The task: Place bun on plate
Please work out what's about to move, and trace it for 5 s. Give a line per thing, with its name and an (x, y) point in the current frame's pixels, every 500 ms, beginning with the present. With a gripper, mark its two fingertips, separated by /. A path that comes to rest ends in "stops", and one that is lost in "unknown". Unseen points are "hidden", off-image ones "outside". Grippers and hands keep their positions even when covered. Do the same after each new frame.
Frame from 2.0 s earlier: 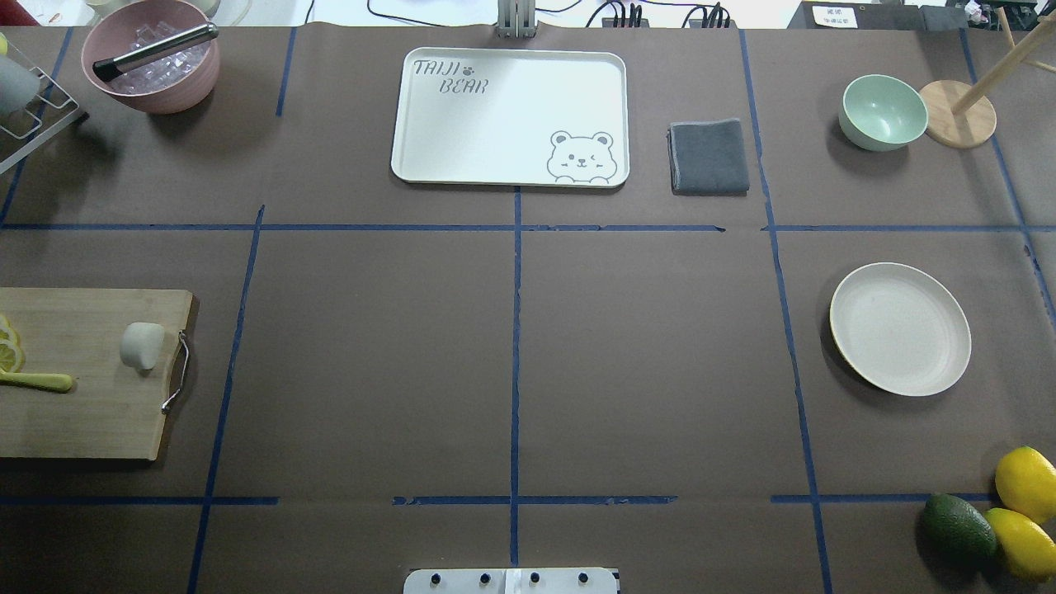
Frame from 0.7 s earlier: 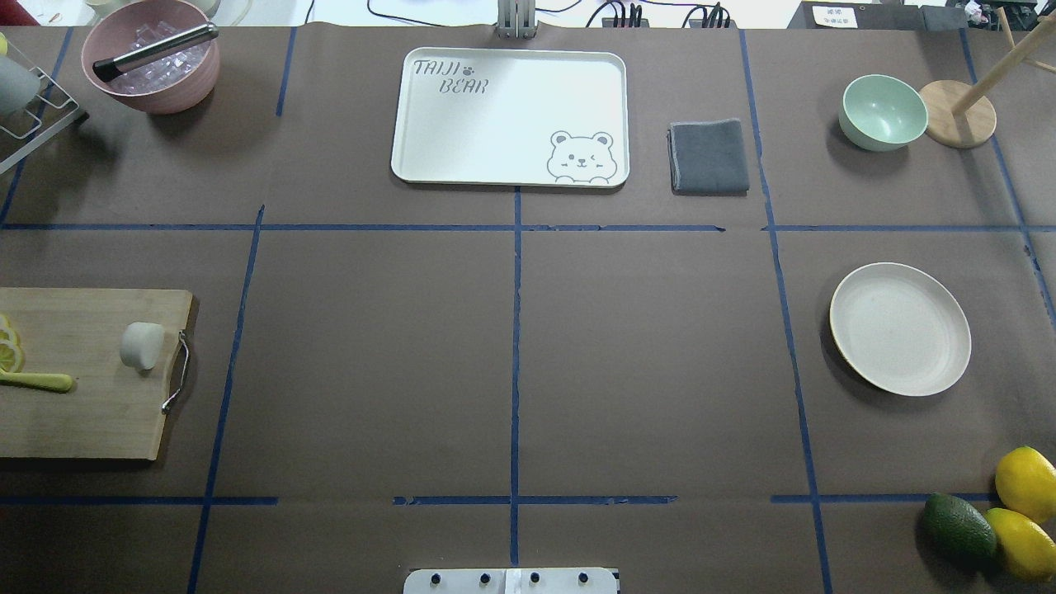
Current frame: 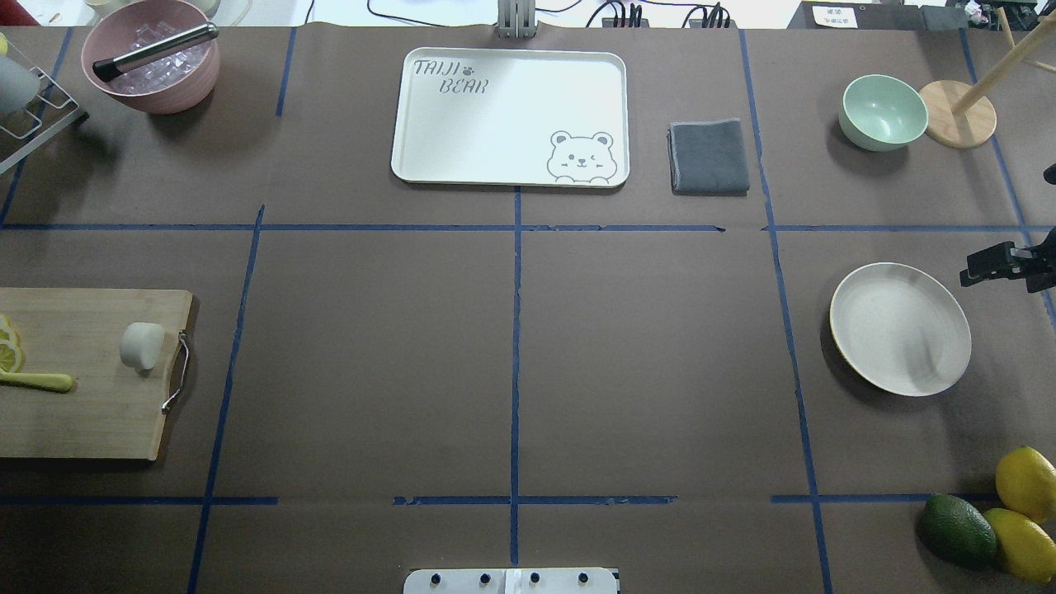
round white plate: (899, 328) (899, 328) (900, 328) (900, 328) (901, 328) (895, 313) (809, 288) (688, 260) (582, 263) (543, 299) (520, 320)
robot's right gripper: (965, 281)/(1027, 286) (953, 319)/(1014, 323) (946, 332)/(1005, 335) (942, 335)/(999, 337) (946, 335)/(977, 335) (953, 321)/(957, 321) (927, 267)/(929, 268) (769, 235)/(771, 236) (633, 280)/(636, 281) (593, 315)/(596, 316) (584, 326)/(589, 327)

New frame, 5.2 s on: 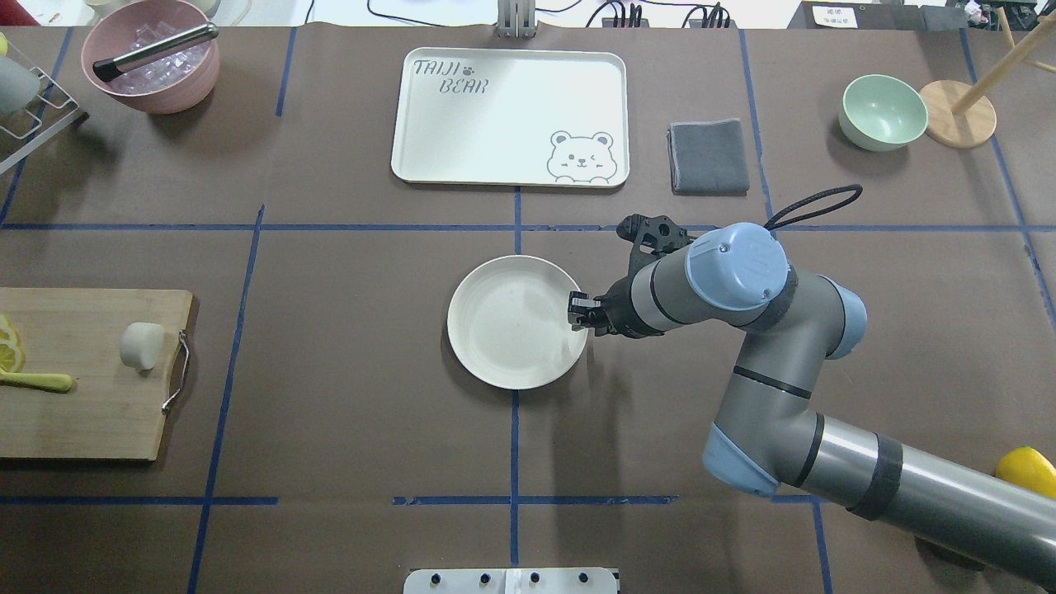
white bun: (142, 345) (142, 345) (142, 345) (142, 345) (142, 345) (142, 345) (142, 345) (142, 345) (143, 345) (139, 331) (182, 308)
robot's left gripper: outside outside outside outside/(58, 265) (65, 317)/(130, 317) (107, 348)/(170, 349) (116, 351)/(176, 352) (120, 351)/(171, 352) (135, 349)/(152, 349) (132, 336)/(144, 336) (143, 310)/(157, 310)
robot's right gripper: (579, 324)/(593, 327) (570, 297)/(625, 312) (620, 257)/(683, 270) (712, 213)/(777, 216) (824, 203)/(888, 197) (865, 203)/(929, 195) (880, 205)/(945, 199) stops

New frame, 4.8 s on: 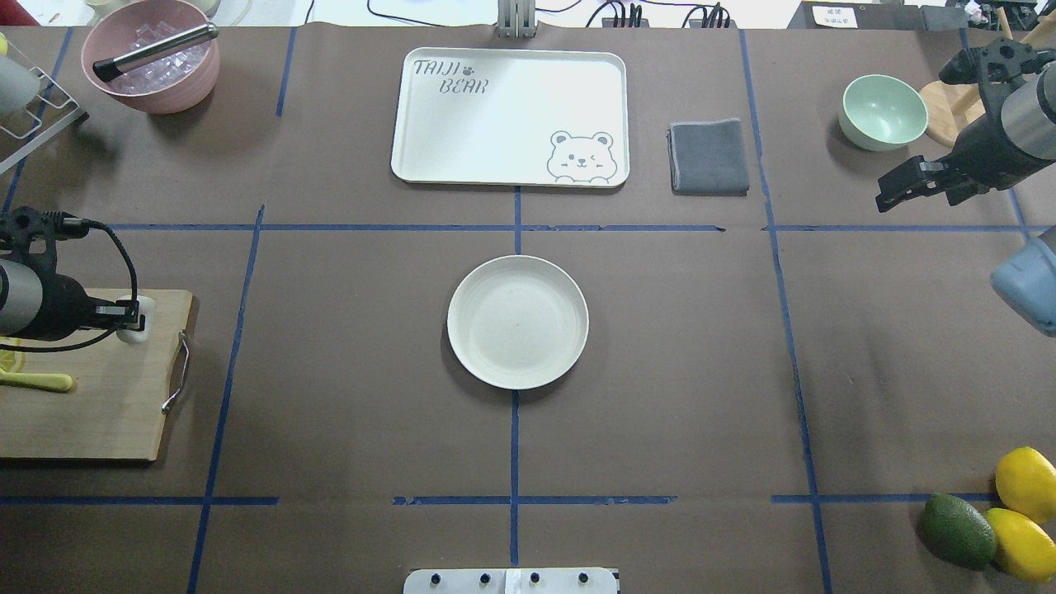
white bun: (135, 318) (231, 298) (353, 304) hidden hidden hidden hidden (510, 317) stops
robot's left gripper: (130, 323)/(142, 323) (190, 282)/(206, 281) (344, 303)/(361, 300) (476, 334)/(493, 330) (515, 324)/(531, 320) (506, 321)/(527, 317) (489, 320)/(537, 314) (423, 277)/(488, 269) (246, 182)/(319, 181) (17, 124)/(91, 131) outside
robot's right gripper: (881, 206)/(946, 200) (884, 208)/(949, 202) (895, 213)/(961, 208) (923, 219)/(990, 212) (988, 220)/(1054, 212) (1052, 224)/outside outside outside outside outside outside

